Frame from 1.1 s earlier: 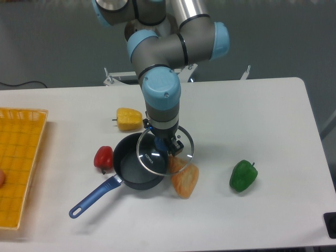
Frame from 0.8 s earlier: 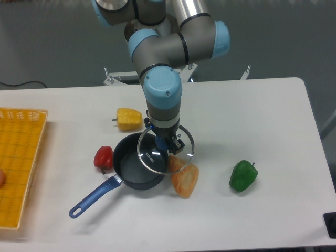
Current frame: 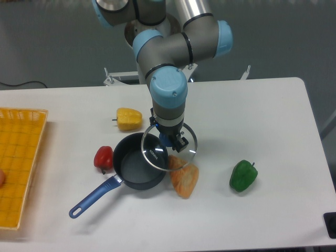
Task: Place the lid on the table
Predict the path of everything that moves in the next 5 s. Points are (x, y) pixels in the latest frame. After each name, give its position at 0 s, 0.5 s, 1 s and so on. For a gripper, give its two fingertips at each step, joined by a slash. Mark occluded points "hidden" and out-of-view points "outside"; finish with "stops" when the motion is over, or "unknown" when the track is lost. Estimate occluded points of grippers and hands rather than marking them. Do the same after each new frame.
glass lid with blue knob: (169, 146) (172, 144) (185, 140) (196, 136) (206, 134) (210, 139) (209, 140) (207, 141) (205, 142) (204, 143) (203, 143)
gripper: (174, 146)/(164, 133) (176, 145)/(166, 131) (189, 140)/(180, 127) (200, 136)/(191, 123) (211, 134)/(204, 122) (215, 139)/(208, 127) (213, 141)/(207, 129) (211, 141)/(205, 130) (210, 142)/(203, 130) (208, 143)/(202, 130) (207, 144)/(200, 131)

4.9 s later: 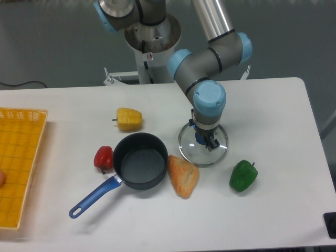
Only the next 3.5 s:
gripper: (207, 144)/(200, 131) (207, 144)/(200, 131) (207, 145)/(200, 131) (206, 146)/(199, 132) (208, 146)/(200, 130) (208, 148)/(199, 129) (217, 157)/(205, 134) (217, 151)/(204, 128)

